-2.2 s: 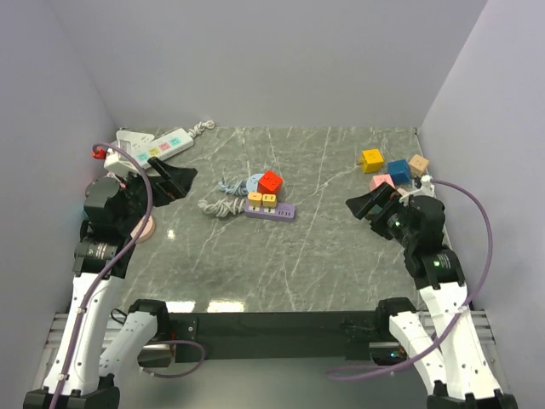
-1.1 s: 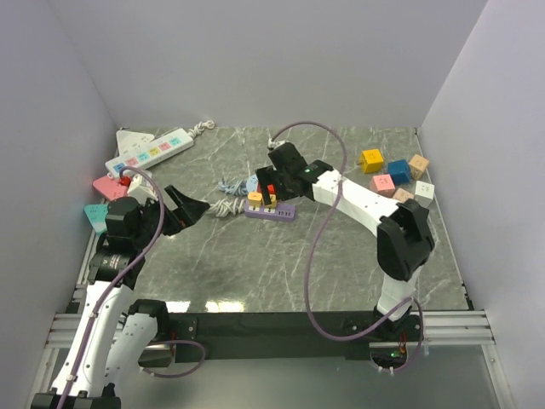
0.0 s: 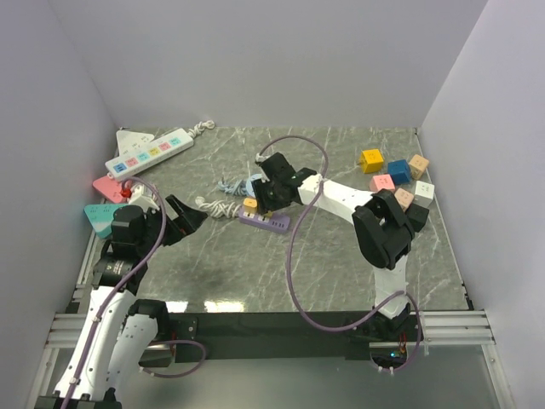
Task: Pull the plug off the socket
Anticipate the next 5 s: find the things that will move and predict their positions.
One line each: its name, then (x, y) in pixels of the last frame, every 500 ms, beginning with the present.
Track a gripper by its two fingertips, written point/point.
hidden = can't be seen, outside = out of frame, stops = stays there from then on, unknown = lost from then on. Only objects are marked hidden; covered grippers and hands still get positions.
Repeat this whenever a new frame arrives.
purple power strip: (264, 221) (248, 244) (247, 248) (249, 245) (250, 244) stops
small yellow plug: (265, 210) (249, 233) (249, 238) (251, 234) hidden hidden (369, 195) stops
small pale orange plug: (250, 205) (234, 227) (235, 230) (236, 228) (236, 228) (238, 227) (238, 227) (238, 227) (238, 227) (239, 227) (244, 228)
robot's left gripper: (185, 225)/(205, 214) (207, 235)/(209, 234) (224, 244)/(224, 244) (233, 239)/(233, 239) (243, 237)/(243, 237) (242, 238)/(242, 238) (234, 228)/(237, 226) (213, 233)/(217, 230) (215, 244)/(215, 244) stops
robot's right gripper: (259, 213)/(270, 209) (237, 244)/(250, 240) (244, 236)/(257, 234) (244, 235)/(257, 234) (251, 229)/(264, 228) (349, 188)/(360, 195) (361, 183)/(380, 198) (280, 192)/(307, 196) (230, 221)/(255, 212) (235, 230)/(249, 219) (232, 227)/(236, 223)

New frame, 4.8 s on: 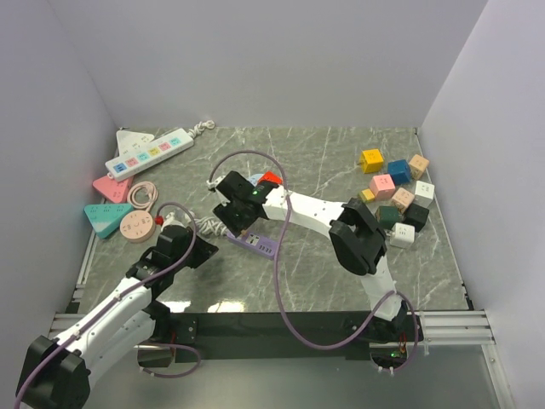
purple power strip: (253, 244) (254, 246) (255, 250) (258, 249) (261, 246) (258, 247) (258, 247) (258, 247) (258, 247) (260, 250) (272, 264)
small pale orange plug: (240, 228) (249, 228) (256, 230) (259, 228) (291, 210) (361, 193) (346, 196) (345, 196) hidden hidden hidden
red cube plug: (269, 185) (269, 185) hidden hidden hidden (269, 185) (269, 185) (269, 185) (269, 186) (267, 190) (265, 206)
round blue socket: (259, 188) hidden hidden hidden (259, 188) (259, 188) (259, 188) (259, 188) (259, 188) (256, 190) (250, 207)
robot's left gripper: (216, 248)/(216, 248) (226, 243)/(226, 243) (247, 240)/(247, 240) (256, 245)/(256, 245) (258, 242)/(258, 242) (246, 217)/(247, 216) (227, 224)/(240, 218) (220, 223)/(233, 217) (213, 229)/(226, 221) (210, 232)/(228, 223) (224, 186)/(247, 182)
robot's right gripper: (233, 232)/(244, 222) (242, 224)/(249, 222) (254, 226)/(262, 226) (254, 224)/(262, 225) (304, 192)/(312, 194) (361, 186)/(372, 192) (323, 162)/(347, 170) (269, 166)/(294, 176) (261, 180)/(281, 195) (258, 191)/(274, 200) (256, 206)/(271, 211)

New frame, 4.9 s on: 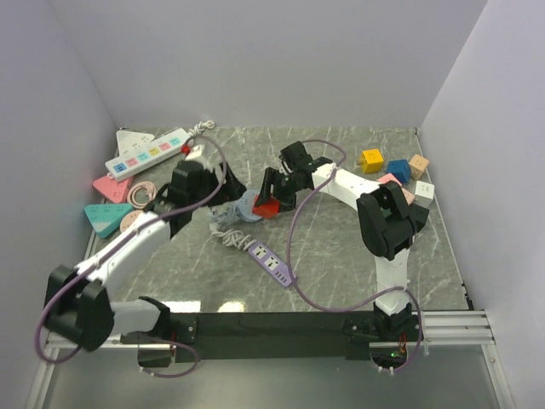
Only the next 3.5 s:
small pale orange plug: hidden (345, 196) (345, 196) (345, 196) (345, 196) (344, 194) (340, 186) (338, 182)
red cube plug: (266, 206) (262, 205) (260, 199) (285, 186) (318, 178) (349, 195) (358, 209) (355, 218)
round blue socket: (250, 206) (247, 213) (244, 205) (234, 211) (228, 215) (227, 208) stops
robot's left gripper: (221, 193)/(244, 187) (227, 193)/(248, 193) (229, 207)/(247, 206) (240, 207)/(246, 206) (225, 218)/(232, 216) (224, 213)/(231, 210) (218, 209)/(235, 203) (210, 199)/(232, 191)
robot's right gripper: (256, 206)/(272, 211) (255, 208)/(269, 210) (253, 201)/(266, 203) (256, 206)/(270, 206) (303, 174)/(319, 179) (343, 198)/(359, 208) (352, 189)/(373, 204) (372, 176)/(396, 193)

